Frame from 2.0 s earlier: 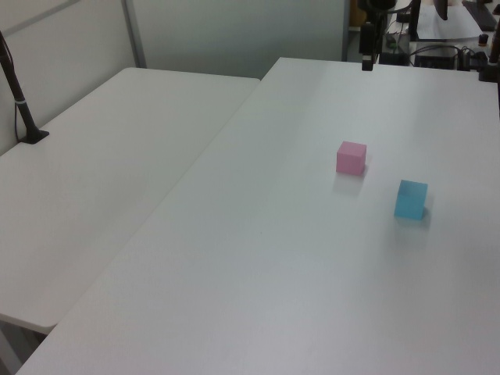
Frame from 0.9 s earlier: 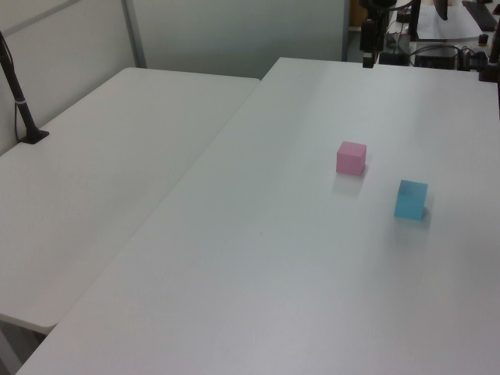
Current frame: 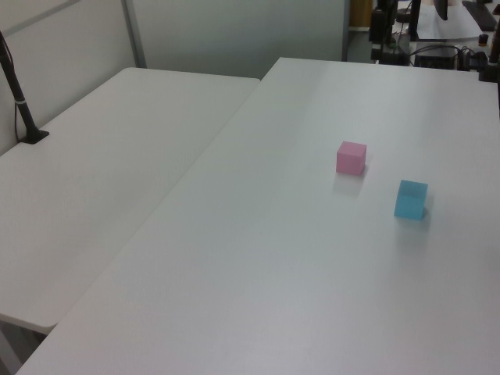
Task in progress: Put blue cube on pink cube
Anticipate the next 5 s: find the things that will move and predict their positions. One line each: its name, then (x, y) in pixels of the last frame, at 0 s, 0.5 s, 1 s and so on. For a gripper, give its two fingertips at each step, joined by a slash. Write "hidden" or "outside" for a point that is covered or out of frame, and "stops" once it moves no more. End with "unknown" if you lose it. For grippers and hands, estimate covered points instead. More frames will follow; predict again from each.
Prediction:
blue cube: (411, 200) (411, 200) (411, 200) (411, 200) (411, 200) (411, 200) (411, 200) (410, 202) (410, 199) (410, 177) (415, 129)
gripper: (384, 45)/(375, 61) (418, 50)/(413, 66) (442, 68)/(443, 87) (431, 112)/(433, 132) (425, 150)/(422, 172) (418, 169)/(413, 190) (417, 183)/(412, 205) (412, 197)/(408, 211) (411, 196)/(407, 210) (412, 178)/(408, 192) (416, 125)/(412, 138)

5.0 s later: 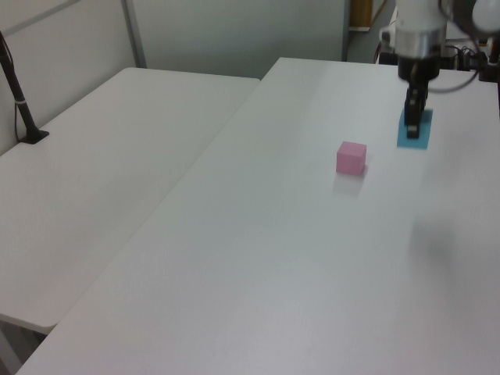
blue cube: (415, 129) (399, 102) (363, 93) (351, 89) (359, 86) (355, 116) (355, 129) (355, 134) stops
gripper: (416, 125)/(412, 138) (401, 98)/(396, 110) (364, 90)/(357, 101) (355, 86)/(348, 97) (362, 84)/(356, 94) (359, 113)/(353, 124) (358, 126)/(352, 137) (360, 130)/(353, 141) (357, 133)/(349, 143) (360, 130)/(349, 145) (363, 119)/(350, 135)

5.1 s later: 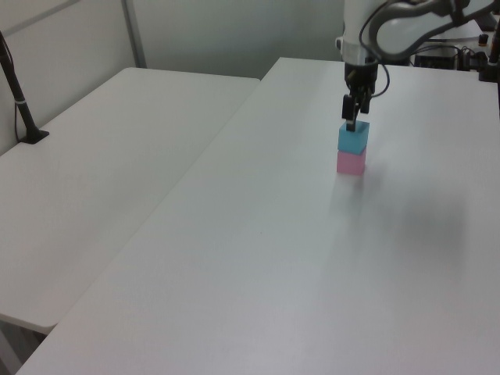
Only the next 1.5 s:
gripper: (364, 115)/(351, 131) (367, 84)/(355, 101) (370, 59)/(358, 76) (370, 55)/(358, 72)

